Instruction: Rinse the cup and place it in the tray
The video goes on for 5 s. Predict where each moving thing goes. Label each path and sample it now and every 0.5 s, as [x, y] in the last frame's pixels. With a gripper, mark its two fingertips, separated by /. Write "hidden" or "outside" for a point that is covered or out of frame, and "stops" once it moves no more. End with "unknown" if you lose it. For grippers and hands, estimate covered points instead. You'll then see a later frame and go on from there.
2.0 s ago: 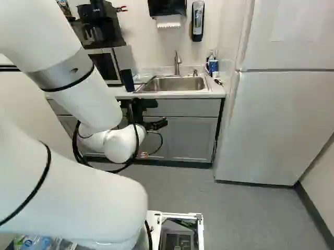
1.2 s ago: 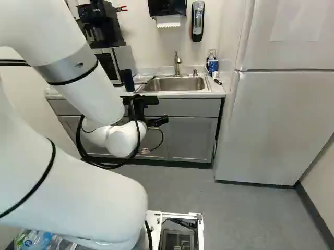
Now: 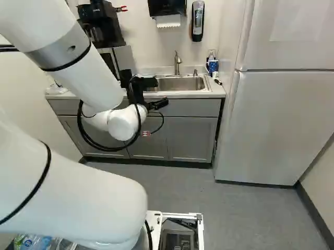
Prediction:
black robot gripper: [134, 101]/[166, 99] [133, 93]/[166, 91] [133, 85]/[166, 84] [133, 80]/[166, 79] [133, 73]/[166, 72] [133, 68]/[167, 67] [133, 63]/[167, 62] [133, 59]/[167, 58] [133, 55]/[167, 54] [132, 51]/[167, 50] [132, 48]/[167, 47]

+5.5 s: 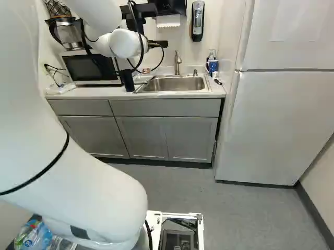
dark blue cup: [127, 81] [127, 81] [124, 82] [118, 84] [112, 86] [112, 87] [114, 88] [110, 90] [103, 93] [98, 94] [98, 94]
metal faucet handle: [176, 54] [176, 54] [175, 54] [172, 55] [170, 56] [173, 56] [179, 56] [179, 57] [175, 58] stops

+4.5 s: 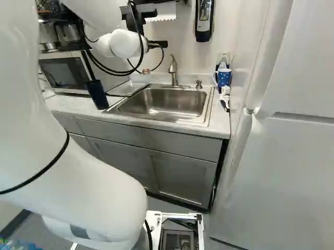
black robot gripper: [132, 44]/[166, 44] [132, 44]/[166, 44] [134, 46]/[168, 46] [137, 47]/[169, 48] [140, 50]/[170, 51] [144, 53]/[172, 54] [147, 55]/[174, 56] [148, 54]/[174, 56] [149, 53]/[175, 54] stops

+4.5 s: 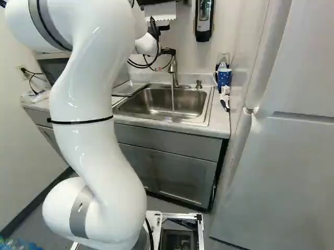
black robot gripper: [149, 51]/[175, 52] [149, 51]/[176, 52] [149, 51]/[176, 52] [148, 51]/[177, 53] [148, 55]/[178, 57] [148, 59]/[180, 61] [147, 68]/[179, 70] [146, 78]/[178, 80] [144, 86]/[176, 88] [142, 87]/[174, 89] [134, 88]/[167, 89]

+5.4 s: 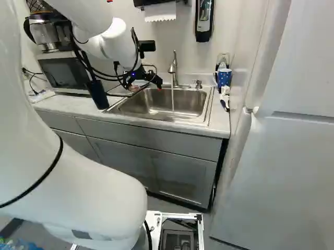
black robot gripper: [127, 89]/[160, 90] [119, 90]/[151, 89] [111, 92]/[142, 90] [104, 93]/[133, 90] [94, 94]/[124, 90] [85, 95]/[116, 90] [83, 95]/[112, 91] [83, 96]/[111, 91] [82, 97]/[109, 92] [83, 96]/[110, 92] [85, 95]/[112, 91]

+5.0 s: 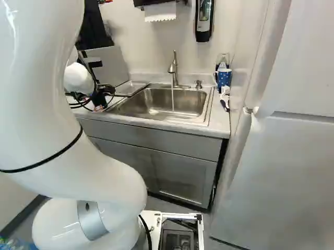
dark blue cup: [96, 95] [96, 95] [96, 95] [96, 95] [96, 95] [97, 95] [97, 95] [98, 92] [104, 87] [112, 82] [121, 78]
black robot gripper: [85, 95]/[112, 91] [87, 94]/[113, 91] [87, 95]/[113, 91] [87, 95]/[112, 92] [87, 95]/[111, 92] [88, 95]/[109, 92] [89, 95]/[107, 93] [90, 92]/[107, 89] [95, 86]/[114, 83] [104, 81]/[122, 79] [112, 78]/[131, 76]

